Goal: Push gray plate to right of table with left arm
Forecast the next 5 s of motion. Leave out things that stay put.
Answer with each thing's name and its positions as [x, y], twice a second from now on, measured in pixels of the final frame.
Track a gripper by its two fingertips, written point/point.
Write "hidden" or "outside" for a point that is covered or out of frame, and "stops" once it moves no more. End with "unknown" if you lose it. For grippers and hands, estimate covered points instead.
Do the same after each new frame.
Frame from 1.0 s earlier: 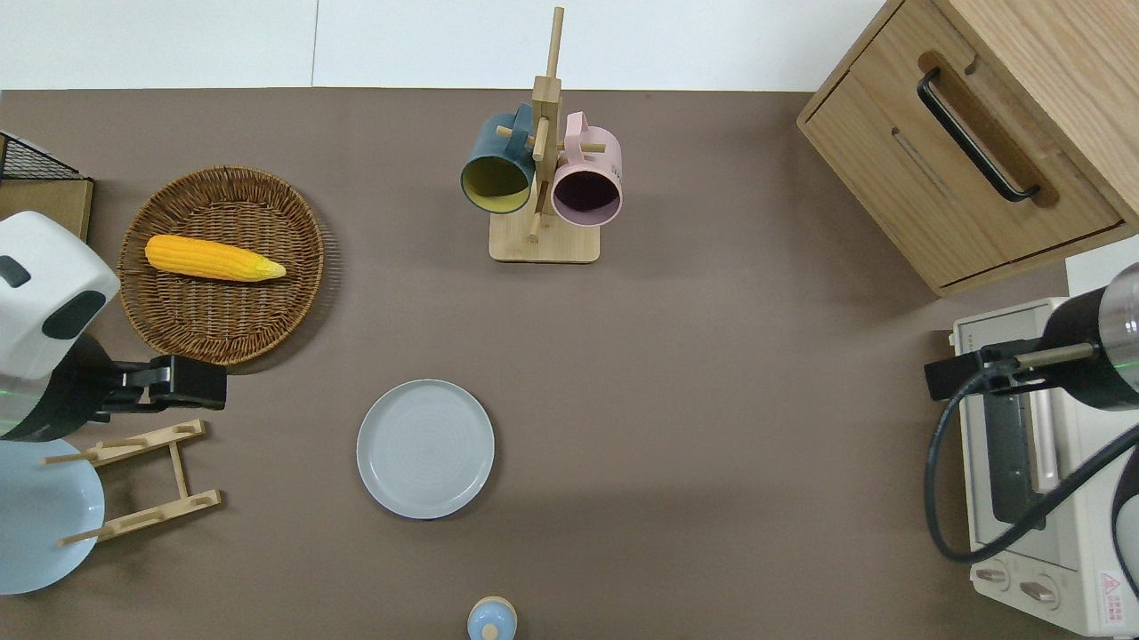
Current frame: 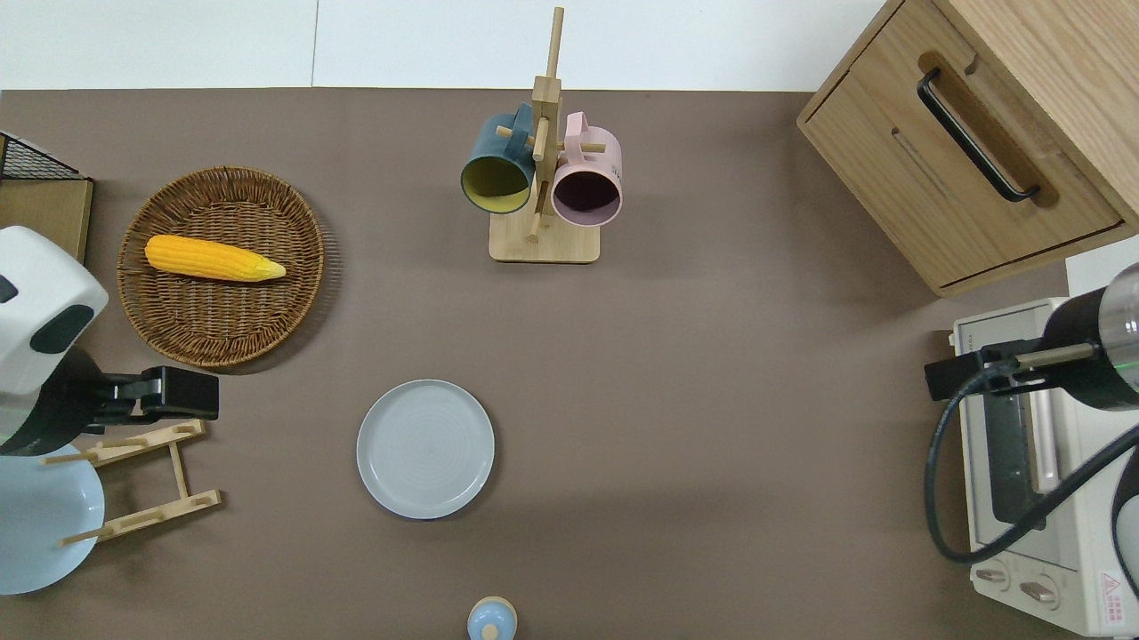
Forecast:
gray plate: [425, 448] [425, 448] [425, 448] [434, 435] [501, 434] [602, 432] [656, 431] [685, 432] [694, 432] stops
left gripper: [219, 386]/[217, 407] [290, 406]/[290, 426] [371, 421]/[373, 439] [404, 424]/[408, 444] [464, 431]/[469, 451] [567, 434]/[574, 451] [626, 434]/[634, 451] [661, 435]/[668, 453] [683, 436]/[690, 452] [640, 419]/[646, 437] [502, 361]/[504, 379]

